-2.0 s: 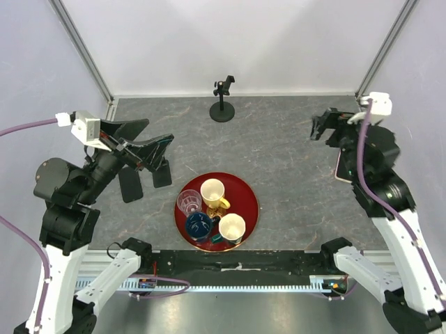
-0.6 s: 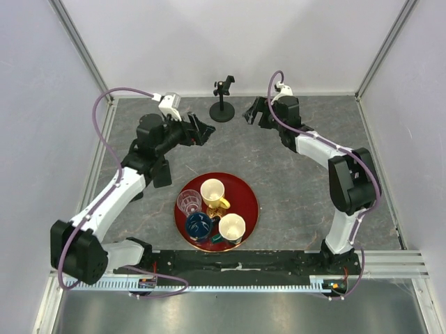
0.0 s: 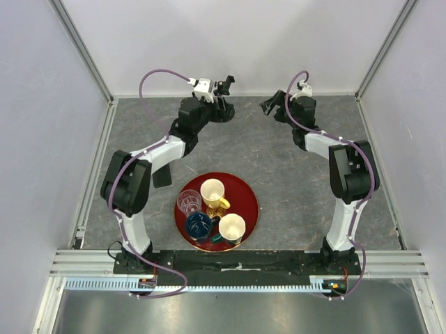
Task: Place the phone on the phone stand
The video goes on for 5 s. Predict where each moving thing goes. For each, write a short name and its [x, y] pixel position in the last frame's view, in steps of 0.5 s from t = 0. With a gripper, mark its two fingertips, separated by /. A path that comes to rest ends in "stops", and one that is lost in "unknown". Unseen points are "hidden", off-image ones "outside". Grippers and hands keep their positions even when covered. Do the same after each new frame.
robot's left gripper: [217, 102]/[232, 105] [226, 85]/[236, 87] [229, 84]/[237, 85] [228, 85]/[238, 87] [224, 88]/[236, 90] [211, 91]/[228, 92] [207, 93]/[216, 93] [213, 100]/[220, 98] [216, 99]/[220, 97] [219, 95]/[222, 94] [217, 92]/[217, 92]
robot's right gripper: [261, 104]/[276, 110] [270, 108]/[286, 114] [270, 110]/[285, 117] [267, 111]/[283, 117] [267, 111]/[282, 117] [267, 112]/[282, 118] [266, 112]/[281, 118] [266, 113]/[281, 119] [264, 113]/[279, 119] stops

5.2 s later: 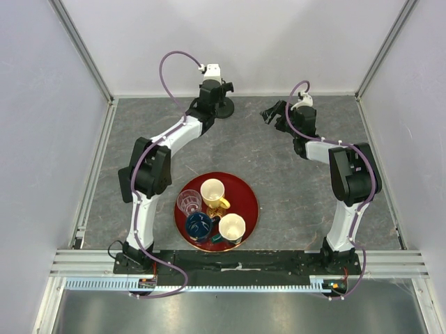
black phone stand: [223, 100] [230, 113] [238, 127] [244, 138] stops
robot's left gripper: [217, 93]/[217, 93] [216, 97]/[216, 97] [225, 108]/[225, 108] [234, 122]/[238, 123] [221, 116]/[236, 119] [209, 116]/[221, 121] [205, 120]/[215, 124] stops
robot's right gripper: [262, 113]/[277, 119] [260, 115]/[276, 120] [261, 117]/[277, 121] [262, 119]/[280, 123] [275, 120]/[295, 125] [330, 138]/[351, 149] [341, 157]/[359, 169] [339, 155]/[357, 167] [331, 160]/[350, 171] [330, 160]/[349, 172] [332, 161]/[346, 172]

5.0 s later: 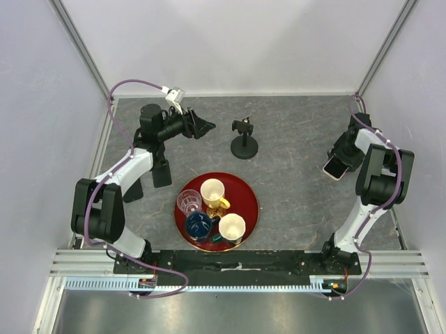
phone in a pale pink case: [339, 164] [322, 152] [308, 130] [295, 124] [281, 132] [262, 127] [250, 147] [249, 149] [250, 146] [250, 146] [256, 146]
robot's left gripper: [205, 121]/[215, 125] [210, 118]/[218, 123] [243, 127]/[251, 138] [266, 136]/[274, 149] [274, 140]/[275, 142] [257, 135]/[257, 136] [242, 153]/[242, 154] [242, 155]/[241, 156] [243, 152]/[243, 153] [242, 152]/[242, 153] [245, 144]/[245, 151]
robot's right gripper: [332, 161]/[346, 172] [321, 160]/[336, 169] [301, 122]/[312, 130] [286, 125]/[296, 138] [270, 130]/[281, 142] [250, 131]/[272, 132] [264, 143]/[279, 135] [257, 149]/[261, 142] [254, 145]/[259, 140] [253, 144]/[256, 141] [256, 143]/[258, 141]

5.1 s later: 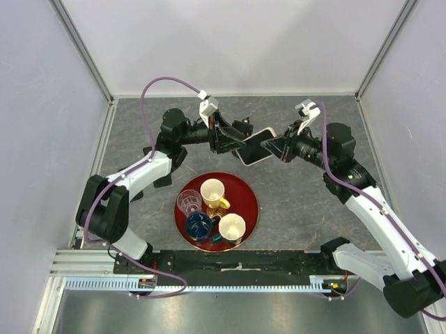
black phone stand: [244, 138] [244, 138] [244, 138] [244, 138] [244, 138] [247, 143] [253, 158] [254, 163] stops
phone in a pale pink case: [256, 146] [274, 143] [278, 143] [275, 144] [273, 145] [267, 148] [252, 156] [245, 157] [241, 156] stops
robot's left gripper: [245, 136]/[246, 144] [228, 123]/[233, 125] [230, 126]/[236, 129] [235, 124]/[237, 125] [236, 122]/[239, 124] [239, 125]/[239, 125] [247, 141]/[247, 141] [248, 145]/[248, 145] stops
robot's right gripper: [263, 142]/[265, 141] [284, 138]/[286, 137] [282, 140]/[284, 139] [280, 139]/[282, 138] [277, 141]/[279, 140] [273, 144]/[274, 143] [251, 154]/[252, 152] [243, 147]/[244, 145] [239, 151]/[239, 149] [239, 151]/[240, 148] [242, 152]/[243, 150]

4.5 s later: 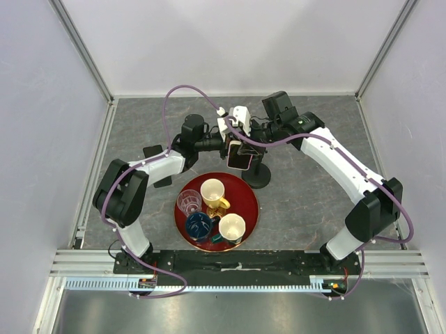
black phone stand: [255, 166] [255, 167] [255, 168] [254, 163] [252, 158] [251, 156] [250, 155] [261, 152] [273, 149] stops
phone in a pale pink case: [241, 155] [241, 155] [242, 155] [243, 152] [244, 149] [242, 148] [244, 145] [256, 141] [272, 138] [278, 139] [280, 139]
robot's left gripper: [249, 148]/[249, 148] [249, 148]/[249, 148] [249, 150]/[249, 150] [244, 139]/[244, 139] [239, 135]/[239, 135] [234, 135]/[234, 135] [223, 134]/[229, 138] [194, 115]/[203, 118] [207, 120]/[214, 124] [241, 129]/[245, 135] [263, 134]/[265, 142]
robot's right gripper: [239, 151]/[240, 148] [242, 152]/[243, 150] [243, 151]/[244, 149] [252, 145]/[253, 143] [251, 138]/[254, 137] [246, 137]/[248, 136] [241, 139]/[243, 138] [267, 129]/[270, 128] [277, 135]/[290, 132] [289, 140]/[308, 136] [300, 136]/[308, 134]

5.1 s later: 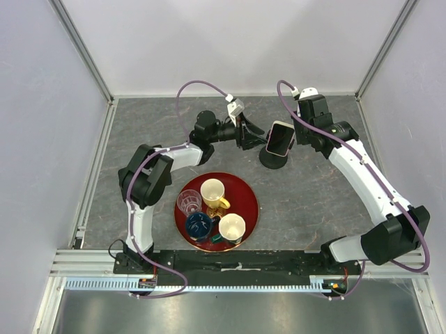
robot's left gripper: [265, 133]/[267, 141] [268, 132]/[270, 141] [272, 139]/[273, 142] [274, 139]/[275, 144] [276, 139]/[277, 142] [272, 138]/[275, 145] [271, 133]/[275, 143] [279, 139]/[283, 145] [279, 138]/[282, 142] [276, 134]/[278, 139] [253, 134]/[259, 147]
robot's right gripper: [301, 135]/[308, 134] [298, 135]/[300, 135] [294, 139]/[296, 139] [291, 141]/[295, 140] [289, 141]/[298, 139] [305, 141]/[315, 141] [306, 143]/[307, 143] [304, 140]/[307, 141] [304, 140]/[307, 141] [304, 141]/[307, 142] [281, 143]/[302, 141]

